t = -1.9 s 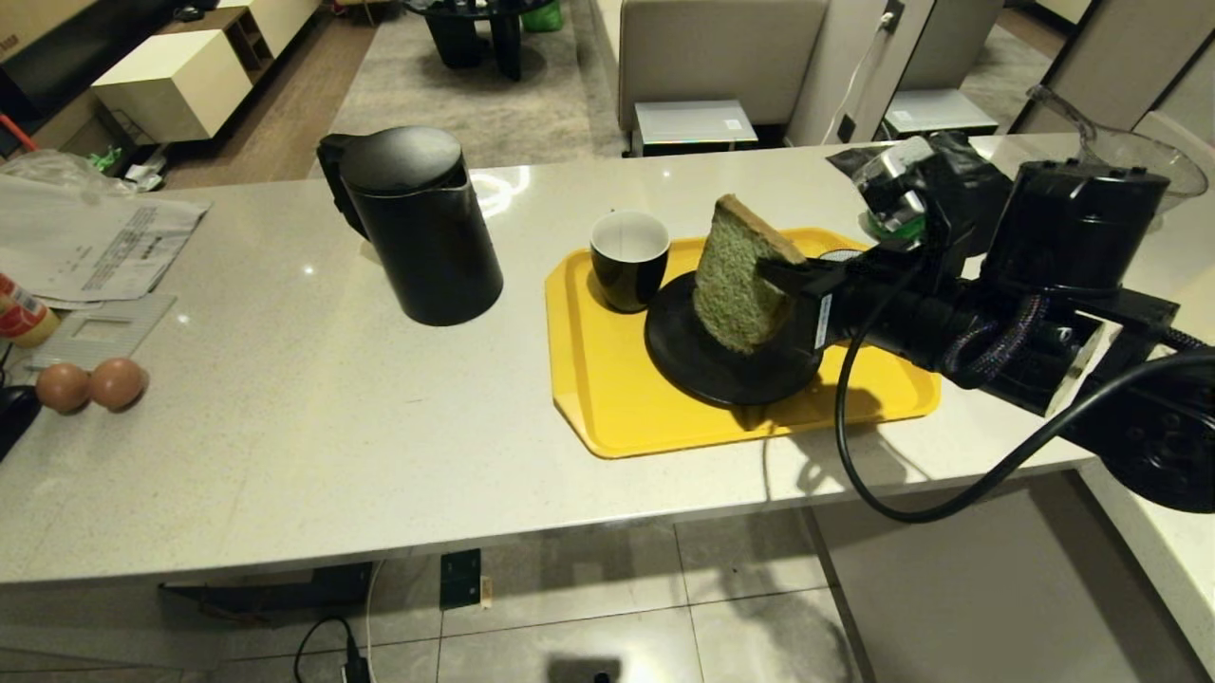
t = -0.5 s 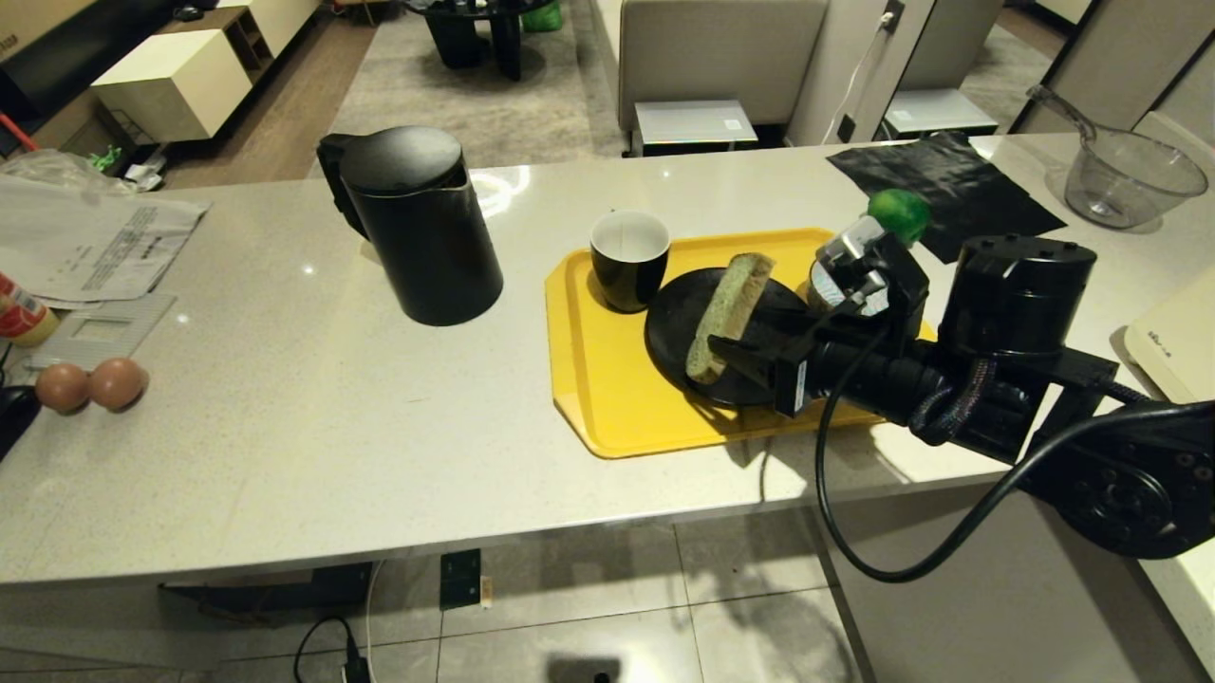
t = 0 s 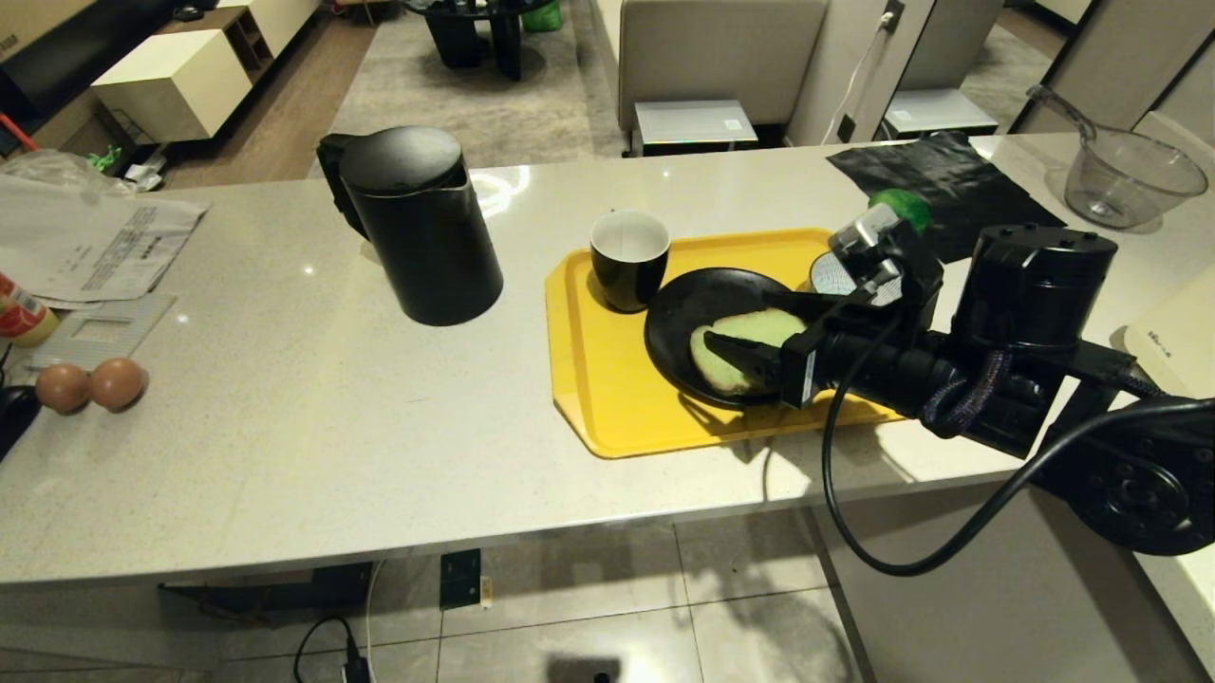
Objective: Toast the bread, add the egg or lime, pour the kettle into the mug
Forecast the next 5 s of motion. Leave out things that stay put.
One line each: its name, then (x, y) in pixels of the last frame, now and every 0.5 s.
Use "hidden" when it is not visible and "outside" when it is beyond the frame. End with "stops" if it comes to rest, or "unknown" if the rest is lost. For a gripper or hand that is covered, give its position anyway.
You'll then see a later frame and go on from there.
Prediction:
robot's right gripper: (762, 331) (781, 316) (816, 256) (868, 217) (990, 158) outside outside stops

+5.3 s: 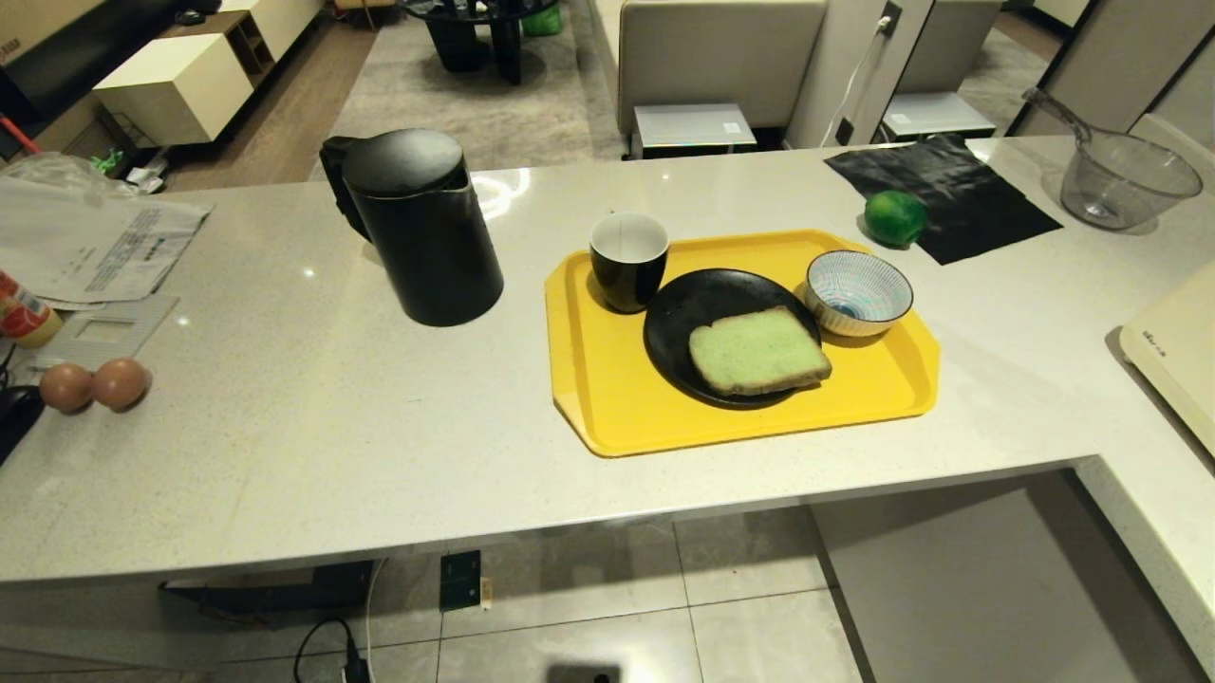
slice of green bread: (761, 353) (761, 353) (760, 346) (753, 330) (752, 326) (678, 323) (535, 336) (400, 361) (372, 373) (370, 379) (366, 390)
brown egg: hidden hidden hidden hidden hidden (1183, 501) (1069, 449) (910, 378) (881, 371) (883, 378) (887, 390)
blue and white patterned plate: hidden hidden hidden hidden hidden (1207, 505) (1104, 448) (957, 372) (926, 363) (928, 369) (933, 381)

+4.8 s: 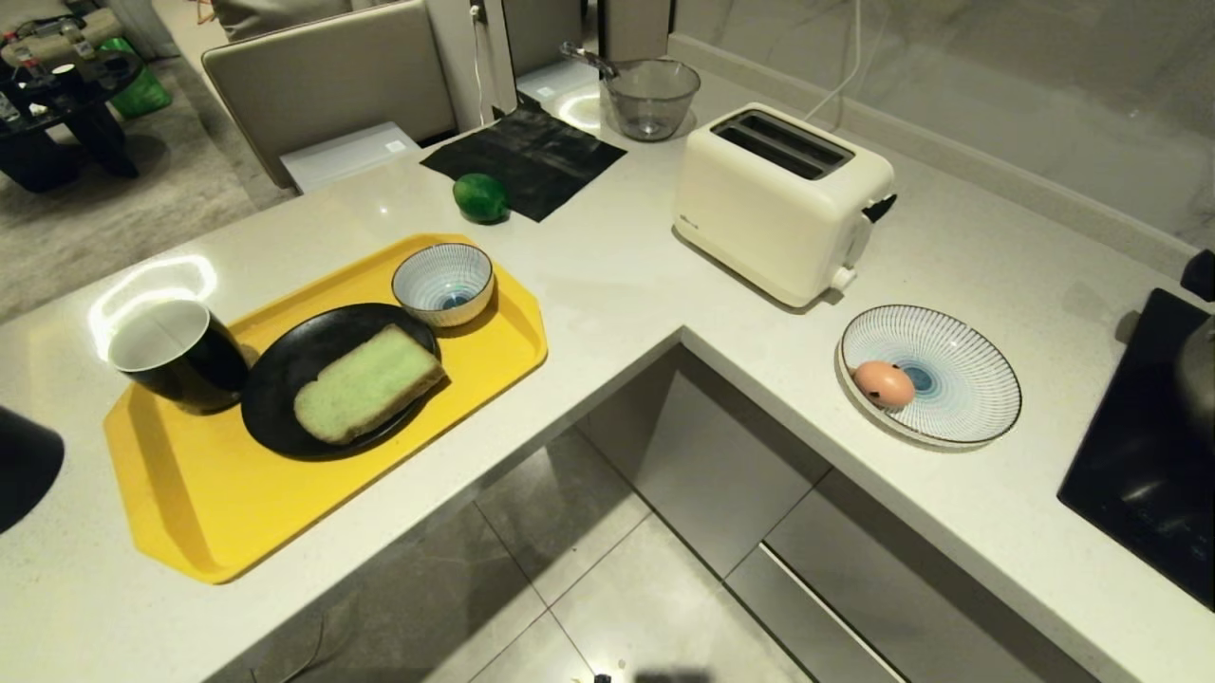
slice of green bread: (368, 385) (363, 397) (358, 408) (353, 419) stops
brown egg: (885, 385) (892, 397) (899, 410) (906, 421) stops
blue and white patterned plate: (930, 376) (938, 388) (946, 400) (953, 412) stops
robot's right gripper: outside outside outside outside (1198, 416) (1116, 436) (1054, 434) (996, 443) (980, 439) (964, 429) (949, 416)

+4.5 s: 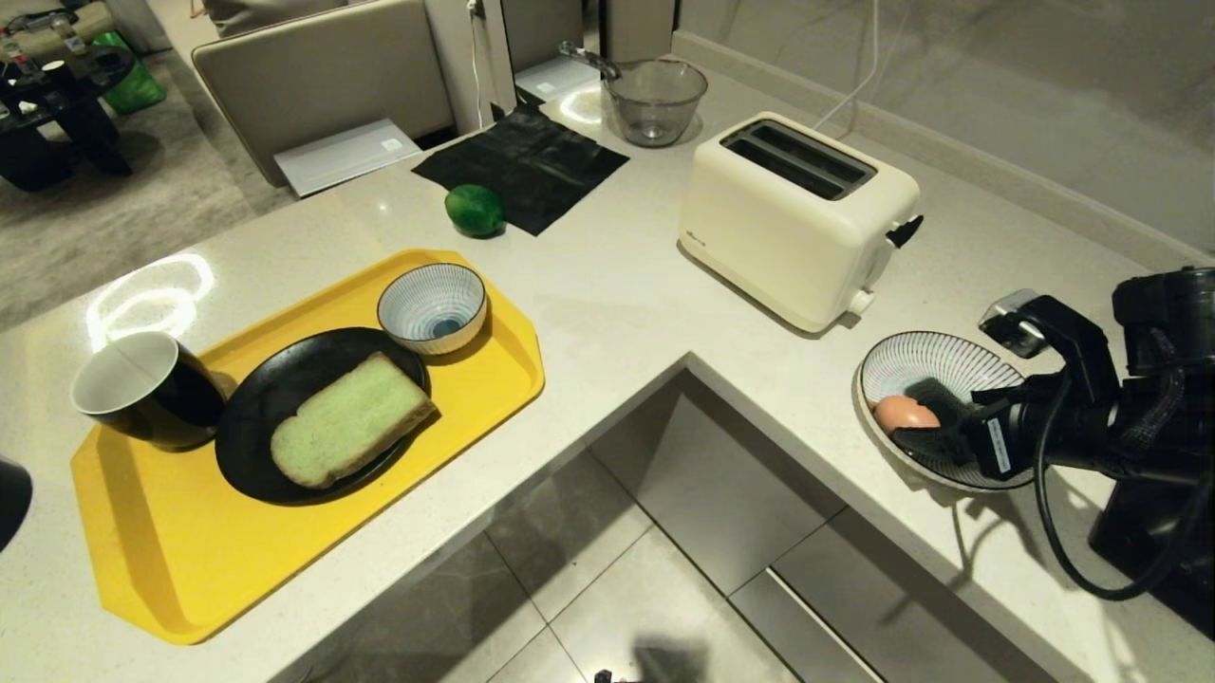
brown egg: (906, 421) (906, 421) (906, 421) (907, 420) (912, 416) (917, 409) (933, 410) (978, 433) (990, 439) (1002, 445) (1010, 450)
robot's right gripper: (965, 428) (950, 417) (944, 418) (937, 420) (931, 416) (928, 417) (934, 409) (955, 371) (988, 377) (1037, 408) (1055, 441)

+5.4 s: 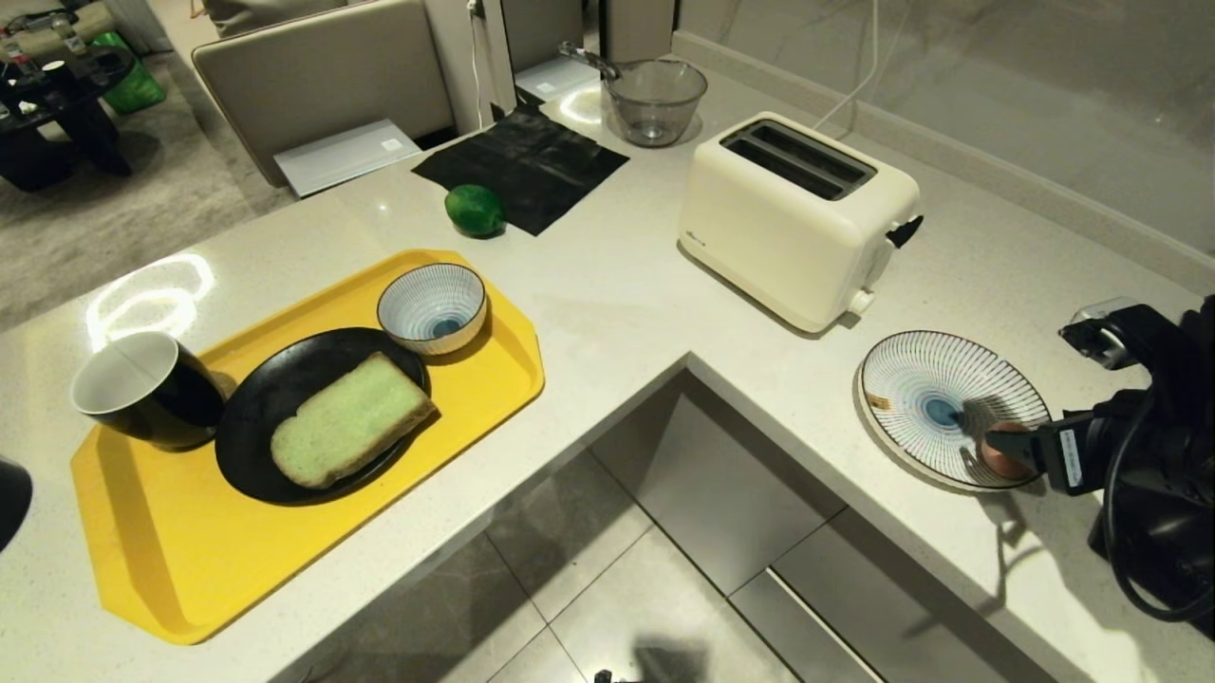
brown egg: (1008, 450) (1006, 450) (1002, 450) (997, 450) (994, 448) (1005, 435) (1042, 404) (1079, 373) hidden hidden hidden
robot's right gripper: (1057, 442) (1046, 450) (1026, 459) (1018, 457) (1015, 459) (1011, 459) (1019, 431) (1072, 387) outside outside outside

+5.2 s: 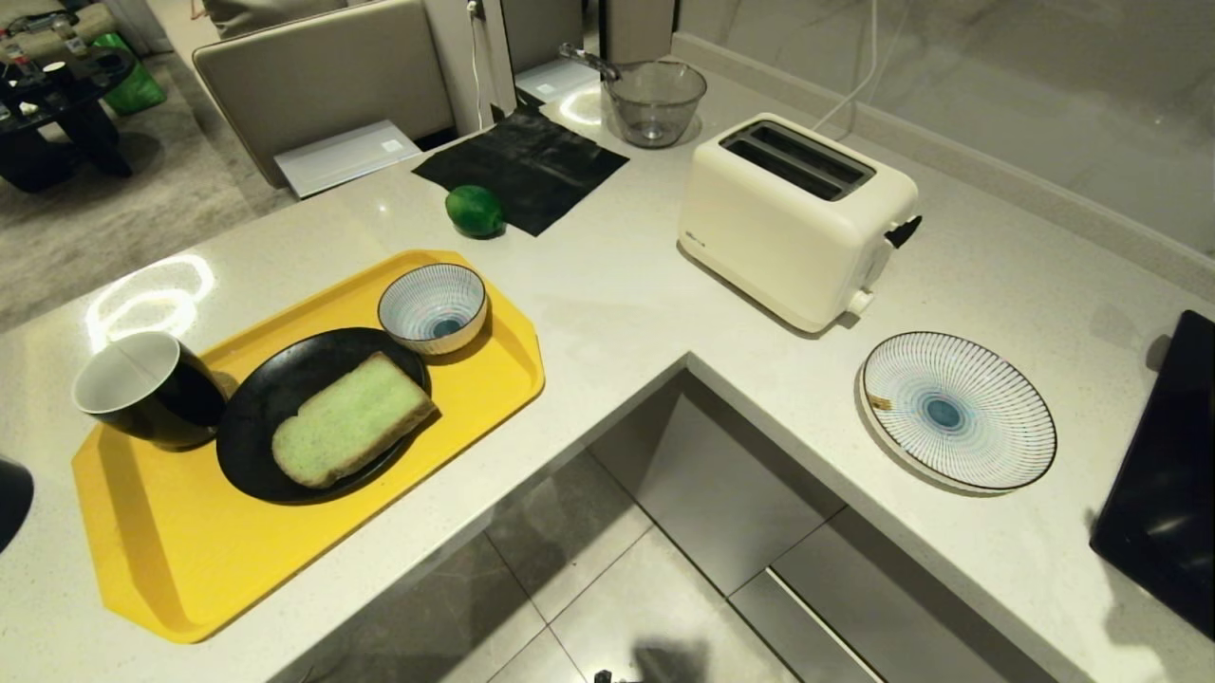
slice of green bread: (353, 419) (353, 419) (353, 419) (353, 419) (353, 419) (366, 385) (376, 359) (382, 343) (382, 343) (429, 329) (570, 312)
blue and white patterned plate: (961, 414) (961, 414) (961, 414) (961, 414) (961, 414) (937, 376) (923, 351) (915, 336) (915, 336) (966, 353) (1123, 436)

